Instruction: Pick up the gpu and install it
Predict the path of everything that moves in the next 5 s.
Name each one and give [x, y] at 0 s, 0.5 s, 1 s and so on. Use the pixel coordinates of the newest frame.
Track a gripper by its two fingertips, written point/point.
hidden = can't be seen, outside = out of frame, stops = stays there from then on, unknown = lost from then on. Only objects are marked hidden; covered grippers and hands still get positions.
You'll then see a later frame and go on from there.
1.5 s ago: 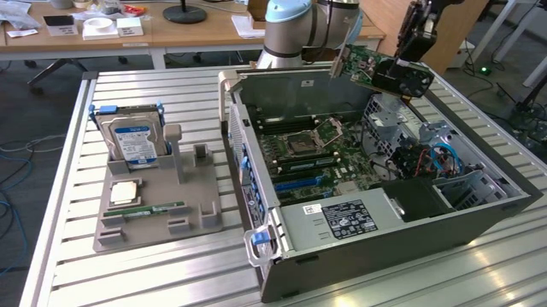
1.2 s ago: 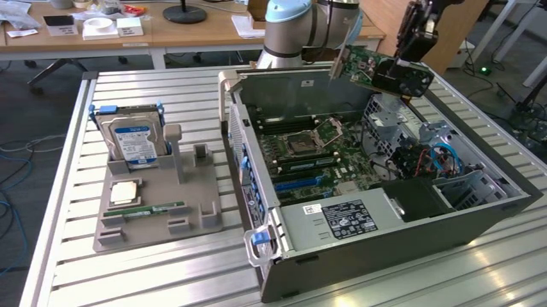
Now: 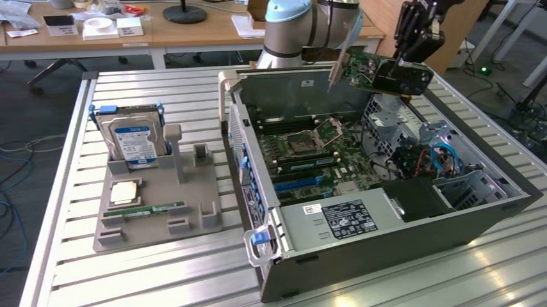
graphics card with black fan: [382, 72] [382, 73] [381, 74] [381, 75] [380, 75] [379, 77] [378, 79] [377, 81] [376, 83] [374, 86] [371, 90]
gripper: [391, 72]/[393, 78] [391, 73]/[393, 78] [390, 73]/[393, 79] [390, 73]/[393, 79] [390, 74]/[394, 79] [389, 74]/[394, 80] [388, 75]/[393, 81] [387, 77]/[392, 83] [385, 80]/[390, 85] [382, 83]/[387, 89] [379, 87]/[384, 92]

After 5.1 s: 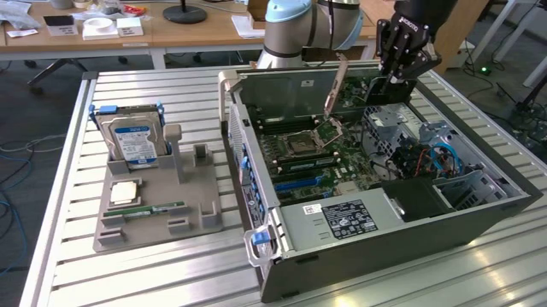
graphics card with black fan: [371, 90] [369, 93] [366, 95] [364, 98] [364, 98] [364, 99] [361, 103] [359, 105] [357, 108] [354, 110] [352, 113]
gripper: [379, 87]/[383, 93] [377, 89]/[381, 94] [374, 91]/[379, 96] [371, 93]/[376, 99] [371, 94]/[376, 100] [371, 95]/[376, 100] [369, 99]/[374, 104] [367, 101]/[371, 107] [365, 103]/[369, 109] [362, 105]/[367, 111] [360, 107]/[365, 113]

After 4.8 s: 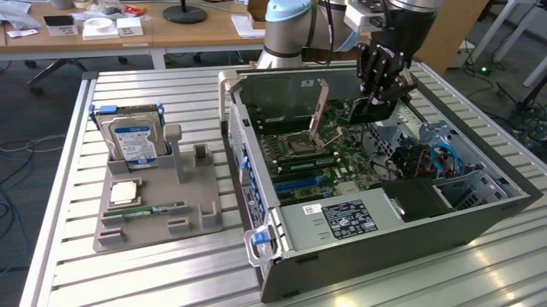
graphics card with black fan: [353, 112] [351, 114] [350, 115] [350, 115] [350, 116] [350, 116] [349, 116] [347, 117] [345, 118] [346, 120] [344, 122]
gripper: [361, 107]/[365, 113] [359, 109]/[363, 115] [357, 111]/[362, 116] [357, 111]/[362, 117] [357, 111]/[362, 117] [357, 111]/[362, 117] [357, 111]/[361, 117] [353, 111]/[357, 117] [353, 113]/[357, 119] [354, 116]/[359, 122] [354, 117]/[358, 124]

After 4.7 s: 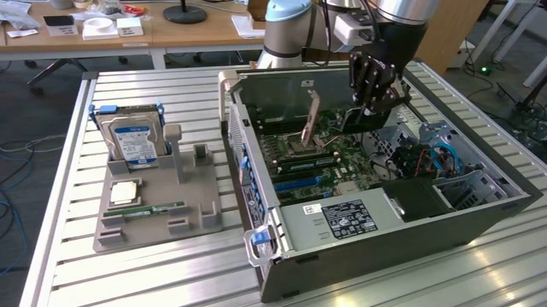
graphics card with black fan: [345, 121] [343, 123] [340, 124] [339, 125] [337, 126] [333, 127] [327, 130] [320, 132] [319, 135] [318, 137] [317, 139]
gripper: [354, 116]/[358, 122] [353, 118]/[357, 124] [349, 119]/[353, 126] [346, 120]/[350, 127] [345, 121]/[349, 127] [342, 123]/[346, 129] [337, 124]/[341, 130] [329, 127]/[333, 134] [328, 130]/[332, 136] [327, 133]/[331, 139] [326, 135]/[330, 141]

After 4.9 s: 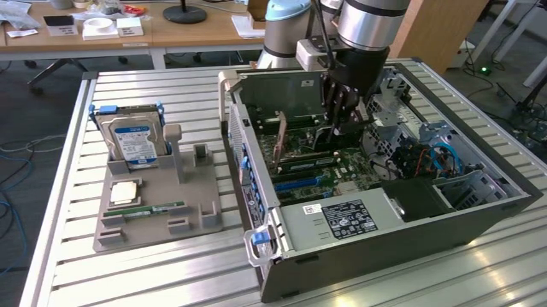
graphics card with black fan: [317, 139] [317, 141] [316, 142] [316, 144] [315, 145] [314, 147] [313, 148] [312, 150] [310, 153] [309, 156] [308, 158]
gripper: [326, 134]/[330, 141] [326, 135]/[329, 141] [324, 137]/[328, 143] [322, 140]/[326, 146] [320, 141]/[324, 148] [320, 141]/[324, 148] [319, 143]/[323, 149] [318, 145]/[321, 151] [316, 147]/[319, 154] stops

